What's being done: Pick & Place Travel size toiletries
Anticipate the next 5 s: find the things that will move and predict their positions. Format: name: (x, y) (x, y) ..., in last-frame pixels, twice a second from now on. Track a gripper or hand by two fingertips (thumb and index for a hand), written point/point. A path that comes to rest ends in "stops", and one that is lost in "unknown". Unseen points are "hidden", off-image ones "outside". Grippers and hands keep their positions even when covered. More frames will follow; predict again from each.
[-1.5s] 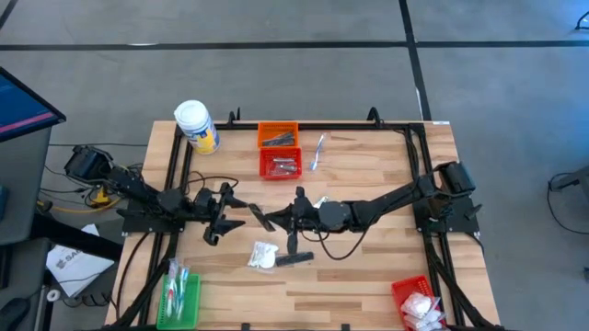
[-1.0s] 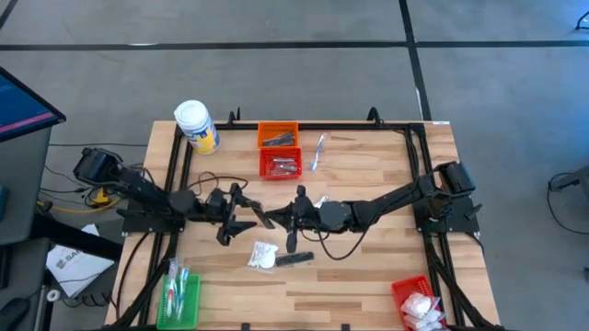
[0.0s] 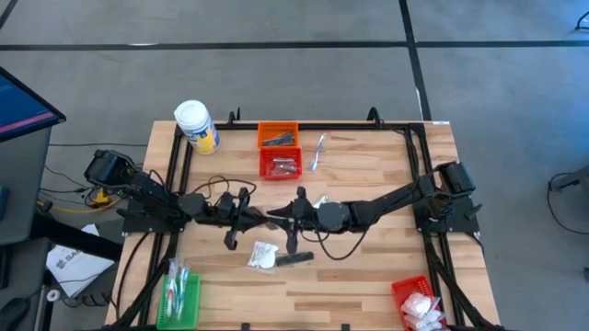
brown comb in clear wrapper: (262, 217) (264, 198) (266, 179) (269, 156) (271, 130) (274, 104) hidden hidden hidden hidden hidden
gloved hand on the left: outside outside outside outside outside (236, 324)/(227, 311) (238, 323)/(230, 309) (240, 322)/(233, 308) (243, 322)/(236, 308) stops
robot's left gripper: (268, 220)/(268, 221) (273, 217)/(273, 218) (273, 186)/(273, 186) (275, 140)/(275, 140) (281, 108)/(281, 108) (278, 107)/(278, 107) (279, 113)/(279, 114) (279, 116)/(279, 116) (278, 129)/(278, 129) (279, 135)/(279, 136) (278, 135)/(278, 135)
robot's right gripper: (266, 218)/(267, 214) (288, 235)/(293, 212) (322, 223)/(335, 201) (327, 219)/(342, 198) (315, 248)/(321, 222) (305, 259)/(304, 232) stops

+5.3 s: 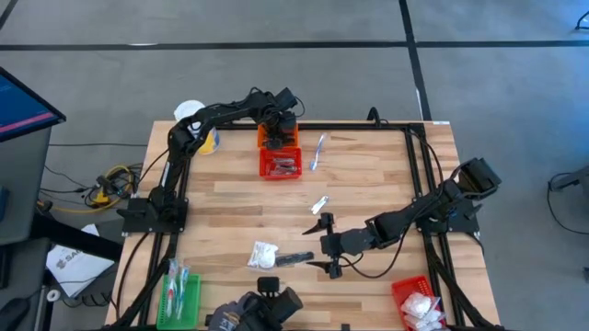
gloved hand on the left: (244, 321)/(237, 304) (240, 319)/(233, 303) (234, 324)/(226, 310) outside outside outside outside outside outside outside outside
robot's left gripper: (277, 131)/(277, 134) (274, 123)/(274, 129) (275, 107)/(276, 115) (282, 109)/(284, 117) (295, 137)/(296, 146) (285, 177)/(285, 185) (280, 213)/(280, 221) (271, 221)/(270, 231) (254, 212)/(250, 223) (211, 196)/(204, 208) (201, 209)/(192, 220)
robot's right gripper: (307, 263)/(303, 235) (307, 263)/(304, 235) (307, 263)/(304, 235) (307, 263)/(304, 235) (308, 264)/(304, 236) (308, 264)/(305, 237) (309, 262)/(306, 235) (306, 239)/(310, 215) (311, 243)/(315, 221) (291, 234)/(296, 215) (285, 222)/(282, 203)

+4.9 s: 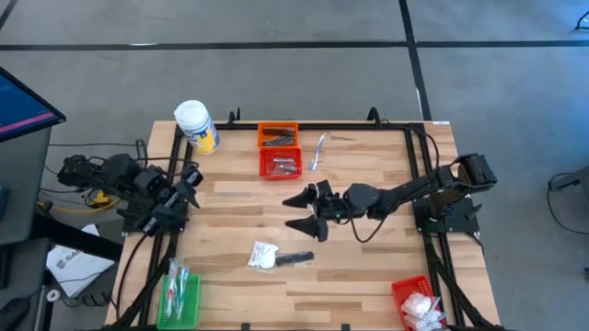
robot's right gripper: (286, 222)/(283, 203) (279, 220)/(272, 198) (279, 238)/(278, 211) (298, 231)/(297, 211) (320, 227)/(319, 210) (320, 209)/(315, 193) (321, 203)/(316, 188) (323, 208)/(318, 194) (324, 212)/(319, 197) (324, 213)/(321, 200) (323, 212)/(322, 209)

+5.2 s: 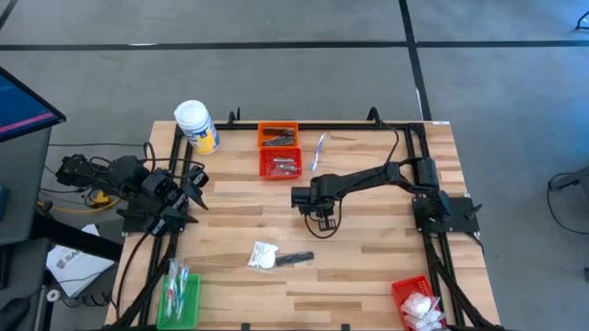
robot's right gripper: (323, 213)/(322, 210) (309, 211)/(308, 208) (289, 182)/(289, 182) (285, 155)/(285, 154) (284, 163)/(284, 162) (286, 163)/(286, 161) (286, 160)/(286, 153) (290, 151)/(292, 143) (309, 138)/(310, 138) (312, 142)/(315, 141) (311, 152)/(319, 148)

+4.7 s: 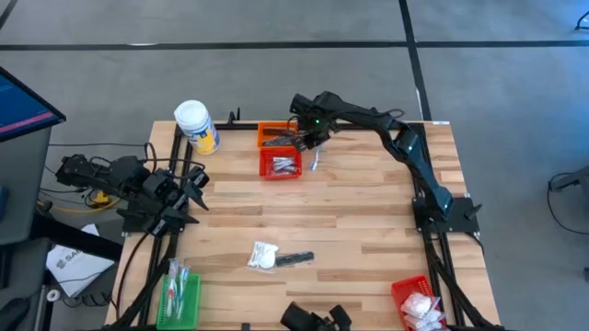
wrapped blue and white toothbrush: (318, 152) (318, 152) (318, 152) (318, 152) (318, 152) (318, 152) (318, 152) (318, 152) (319, 152) (323, 157) (332, 166)
robot's right gripper: (310, 148)/(315, 145) (311, 152)/(320, 147) (315, 150)/(323, 146) (316, 147)/(322, 144) (327, 144)/(326, 141) (319, 134)/(318, 132) (321, 139)/(318, 133) (323, 149)/(317, 140) (329, 153)/(323, 144) (328, 156)/(325, 150) (337, 167)/(336, 165)

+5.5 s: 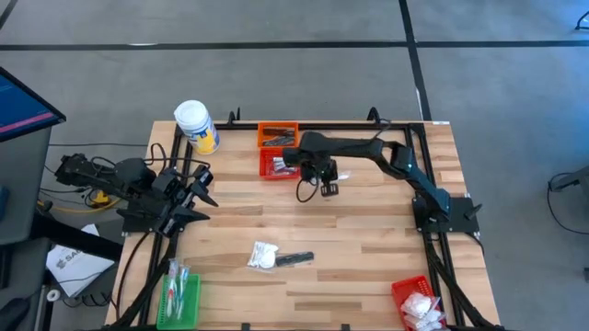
wrapped blue and white toothbrush: (329, 174) (312, 163) (283, 175) (259, 192) (247, 198) (244, 200) (244, 201) (244, 200) (243, 196) (241, 193) (243, 198)
robot's left gripper: (218, 207)/(211, 218) (218, 207)/(211, 218) (232, 198)/(228, 210) (251, 195)/(250, 208) (251, 180)/(254, 200) (252, 185)/(254, 201) (252, 191)/(253, 201) (252, 192)/(253, 199) (253, 197)/(253, 198) (249, 190)/(249, 191) (241, 212)/(242, 213)
robot's right gripper: (335, 177)/(335, 177) (322, 165)/(322, 165) (278, 179)/(278, 179) (263, 195)/(263, 195) (256, 190)/(256, 190) (255, 192)/(255, 192) (252, 194)/(252, 194) (252, 194)/(252, 194) (254, 206)/(255, 202) (263, 214)/(263, 201) (289, 206)/(289, 193)

